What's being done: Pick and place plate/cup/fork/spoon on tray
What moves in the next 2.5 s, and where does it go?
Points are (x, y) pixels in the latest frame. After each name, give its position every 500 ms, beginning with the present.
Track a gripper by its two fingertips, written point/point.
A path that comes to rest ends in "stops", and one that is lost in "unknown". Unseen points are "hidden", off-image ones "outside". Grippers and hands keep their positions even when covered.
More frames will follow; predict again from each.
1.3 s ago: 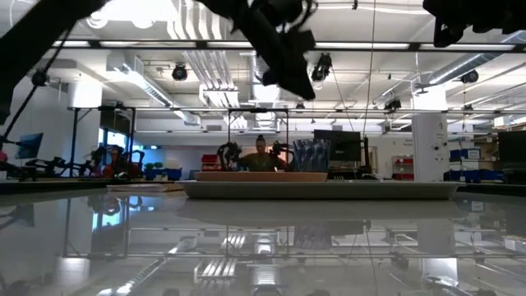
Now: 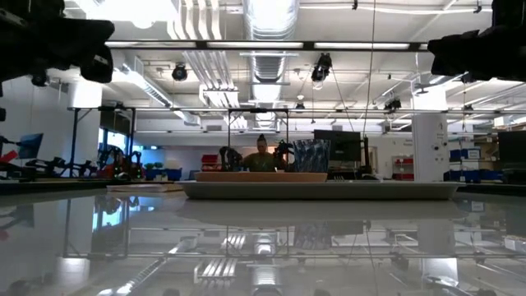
left gripper: (113, 28)/(107, 80) (117, 39)/(110, 86) (121, 51)/(112, 93) (124, 63)/(114, 100) (126, 72)/(115, 105) (127, 77)/(115, 109)
right gripper: (428, 46)/(432, 71) (416, 63)/(437, 84) (406, 76)/(442, 95) (404, 79)/(444, 101) stops

